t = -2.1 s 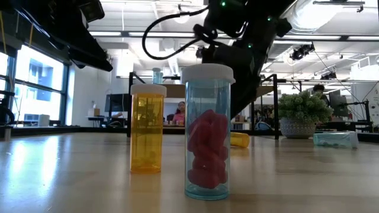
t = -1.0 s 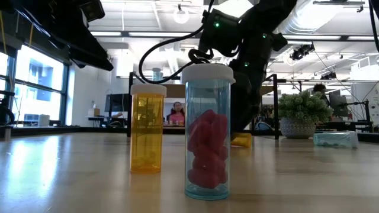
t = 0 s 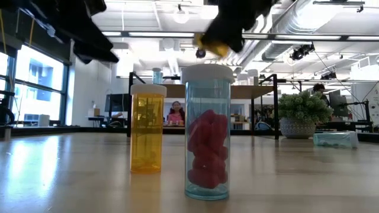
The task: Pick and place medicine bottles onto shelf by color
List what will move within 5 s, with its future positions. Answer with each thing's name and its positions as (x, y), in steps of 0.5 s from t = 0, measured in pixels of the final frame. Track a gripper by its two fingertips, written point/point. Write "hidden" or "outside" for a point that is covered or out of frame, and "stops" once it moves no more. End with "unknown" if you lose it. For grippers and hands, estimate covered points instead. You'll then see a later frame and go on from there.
amber pill bottle: (211, 44) hidden hidden hidden hidden hidden hidden (165, 2) (163, 12) (163, 36) (163, 31)
robot's left gripper: (118, 61)/(112, 49) (155, 27)/(151, 14) (176, 3)/outside outside outside outside outside outside (173, 28)/(172, 23) (167, 53)/(166, 50) (168, 48)/(166, 45)
robot's right gripper: (201, 44)/(202, 50) outside outside outside outside outside outside outside (181, 0)/(183, 11) outside/(181, 7) outside/(172, 2)

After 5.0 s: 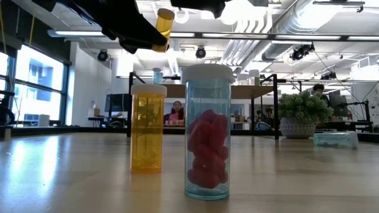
amber pill bottle: (163, 31) (164, 30) (165, 29) (166, 28) (166, 28) (166, 29) (171, 26) (196, 4) (210, 28) (219, 44) hidden
robot's left gripper: (168, 48)/(166, 45) (169, 46)/(167, 42) (171, 45)/(170, 41) (171, 46)/(171, 42) (171, 46)/(171, 42) (171, 46)/(171, 42) (171, 49)/(171, 41) (166, 43)/(164, 32) (160, 36)/(158, 24) (158, 40)/(156, 28) (158, 40)/(156, 28)
robot's right gripper: outside/(172, 2) outside/(164, 9) (160, 4)/(163, 16) (161, 6)/(164, 18) (162, 9)/(164, 17) (162, 11)/(164, 18) (163, 11)/(165, 18) outside outside (214, 51)/(218, 52) (211, 68)/(215, 69)

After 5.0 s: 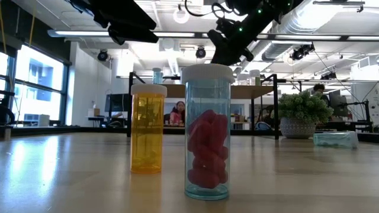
robot's right gripper: (211, 68)/(215, 69) (211, 71)/(215, 72) (212, 73)/(218, 74) (211, 72)/(218, 74) (212, 73)/(218, 75) (215, 63)/(221, 66) (237, 49)/(244, 51) (260, 61)/(268, 61) (264, 71)/(272, 70) (261, 78)/(268, 77) (256, 77)/(263, 76)

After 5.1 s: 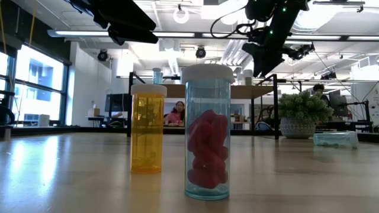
robot's left gripper: (158, 41)/(155, 29) (158, 41)/(156, 29) (157, 41)/(155, 29) (153, 47)/(151, 36) (130, 31)/(116, 13) (68, 49)/(39, 25) (45, 37)/(5, 8) (54, 33)/(21, 7) (56, 32)/(25, 7) stops
robot's right gripper: (255, 77)/(262, 77) (254, 77)/(261, 77) (260, 64)/(266, 66) (274, 52)/(275, 57) (270, 34)/(266, 42) (249, 29)/(240, 37) (226, 8)/(210, 23) (215, 32)/(195, 48) (168, 26)/(156, 43) (153, 6)/(141, 28) (160, 60)/(144, 76)

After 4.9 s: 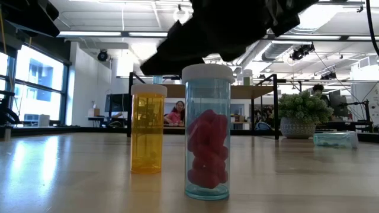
amber pill bottle: (147, 128) (149, 129) (151, 129) (152, 129) (152, 129) (153, 128) (164, 58) (186, 0) hidden hidden (223, 57)
robot's right gripper: (159, 53)/(144, 69) (155, 71)/(139, 85) (154, 69)/(138, 83) (159, 75)/(142, 88) (155, 102)/(139, 110) (150, 100)/(139, 106) (165, 22)/(152, 34) outside outside (228, 20)/(231, 23) (217, 44)/(220, 47)

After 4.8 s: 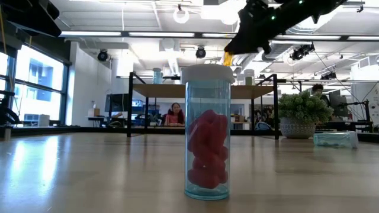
amber pill bottle: (229, 57) (214, 57) hidden (230, 58) (229, 60) (216, 63) hidden hidden hidden hidden hidden
robot's right gripper: (225, 50)/(228, 52) (210, 48)/(213, 50) (215, 67)/(218, 68) (234, 49)/(237, 50) (226, 48)/(230, 51) (212, 64)/(216, 66) (214, 69)/(217, 70) (214, 70)/(218, 71) (214, 70)/(220, 72) (217, 55)/(222, 58) (236, 46)/(238, 51)

